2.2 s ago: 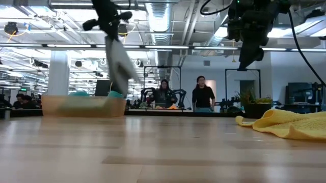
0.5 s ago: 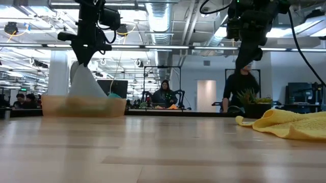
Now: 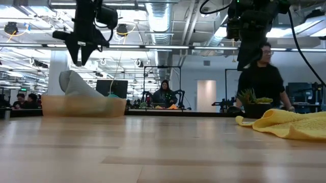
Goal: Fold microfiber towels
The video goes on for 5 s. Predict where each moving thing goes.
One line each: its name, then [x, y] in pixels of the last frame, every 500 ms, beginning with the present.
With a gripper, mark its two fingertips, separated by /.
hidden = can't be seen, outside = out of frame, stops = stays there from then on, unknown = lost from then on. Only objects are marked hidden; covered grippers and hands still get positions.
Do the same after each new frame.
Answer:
gray microfiber towel: [81, 90] [81, 90] [81, 90] [80, 93] [80, 93] [92, 93] [93, 93] [91, 93] [89, 91] [86, 93] [86, 93]
robot's left gripper: [76, 64]/[83, 65] [69, 71]/[77, 72] [59, 89]/[68, 91] [63, 91]/[71, 93] [65, 92]/[71, 94] [91, 93]/[92, 93] [92, 93]/[93, 93] [93, 92]/[100, 90] [91, 71]/[98, 69] [77, 64]/[79, 64] [74, 75]/[72, 76]

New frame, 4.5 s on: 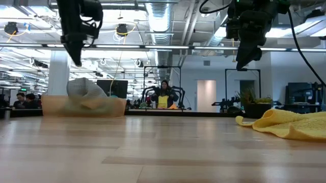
gray microfiber towel: [86, 93] [86, 93] [86, 93] [84, 95] [81, 95] [78, 99] stops
robot's left gripper: [77, 64]/[79, 64] [74, 75]/[72, 76] [84, 77]/[81, 78] [83, 87]/[80, 89] [71, 88]/[71, 89] [64, 95]/[63, 95] [64, 88]/[62, 90] [89, 53]/[91, 51] [111, 31]/[112, 25] [111, 29]/[113, 22] [111, 29]/[113, 22]
robot's right gripper: [238, 61]/[238, 69] [238, 61]/[238, 69] [238, 62]/[238, 69] [238, 62]/[239, 70] [238, 63]/[239, 70] [238, 63]/[239, 70] [238, 63]/[239, 70] [257, 53]/[254, 59] [274, 46]/[269, 56] [256, 83]/[242, 87] [247, 114]/[231, 116]

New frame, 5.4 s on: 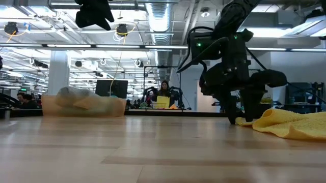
yellow microfiber towel: [294, 124] [284, 128] [225, 114] [177, 102] [175, 98] [173, 94] [176, 90] [187, 84] [199, 76] [198, 70] [209, 64]
robot's left gripper: [110, 29]/[113, 22] [110, 29]/[113, 22] [97, 39]/[99, 34] [105, 41]/[108, 37] [123, 58]/[125, 56] [126, 58]/[129, 58] [127, 72]/[131, 72] [154, 59]/[155, 56] [166, 60]/[166, 54] [161, 74]/[163, 66] [157, 79]/[161, 71]
robot's right gripper: [251, 125]/[234, 125] [222, 117]/[221, 117] [183, 85]/[183, 85] [168, 55]/[168, 55] [169, 49]/[169, 49] [173, 50]/[173, 50] [176, 39]/[176, 39] [190, 26]/[190, 26] [196, 12]/[196, 12] [203, 3]/[203, 3] outside

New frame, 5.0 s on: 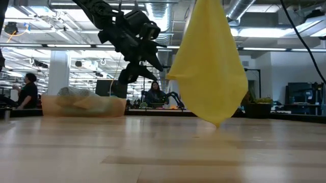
yellow microfiber towel: [209, 64] [209, 63] [209, 63] [208, 64] [207, 66] [201, 68] [183, 78] [172, 86] [200, 95] [224, 97] [226, 97]
robot's left gripper: [157, 79]/[161, 71] [164, 79]/[170, 70] [182, 78]/[186, 67] [181, 78]/[182, 75] [174, 71]/[174, 71] [154, 56]/[154, 56] [142, 43]/[142, 43] [137, 50]/[137, 50] [126, 55]/[126, 55] [123, 47]/[123, 47] [151, 57]/[153, 53]
robot's right gripper: outside outside outside outside outside outside [214, 28]/[214, 28] [208, 52]/[208, 52] [226, 62]/[226, 63] [234, 59]/[234, 59] [235, 58]/[234, 58]

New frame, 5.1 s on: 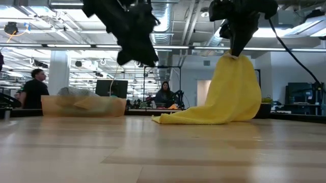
yellow microfiber towel: [226, 97] [226, 97] [225, 97] [226, 97] [228, 97] [227, 98] [227, 99] [222, 114] [211, 116] stops
robot's left gripper: [155, 65]/[157, 61] [166, 100]/[169, 96] [167, 111]/[171, 107] [169, 120]/[173, 116] [177, 111]/[178, 111] [171, 104]/[171, 104] [168, 93]/[168, 93] [162, 88]/[162, 88] stops
robot's right gripper: [235, 58]/[234, 58] [234, 58]/[234, 58] [232, 57]/[231, 57] [232, 57]/[232, 57] [233, 57]/[232, 57] [234, 58]/[234, 58] [241, 58]/[239, 59] [254, 58]/[248, 61] [258, 41]/[246, 48] [263, 89]/[254, 91] [269, 109]/[260, 110]

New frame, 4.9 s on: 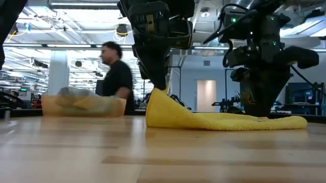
yellow microfiber towel: [211, 116] [211, 116] [212, 116] [216, 116] [218, 115] [212, 113] [211, 114] [214, 119] stops
robot's left gripper: [161, 89]/[161, 89] [161, 88]/[161, 88] [162, 88]/[162, 88] [162, 88]/[162, 88] [162, 91]/[162, 91] [156, 89]/[156, 89] [155, 90]/[156, 90] [156, 90]/[158, 90] [136, 89]/[138, 88] [95, 64]/[95, 64] [91, 43]/[93, 41]
robot's right gripper: [269, 107]/[260, 107] [267, 119]/[259, 118] [267, 122]/[262, 121] [272, 119]/[272, 119] [267, 105]/[267, 105] [252, 98]/[252, 98] [251, 99]/[250, 98] [250, 100]/[248, 98] [259, 90]/[248, 93] [193, 79]/[186, 80] [165, 114]/[161, 109]

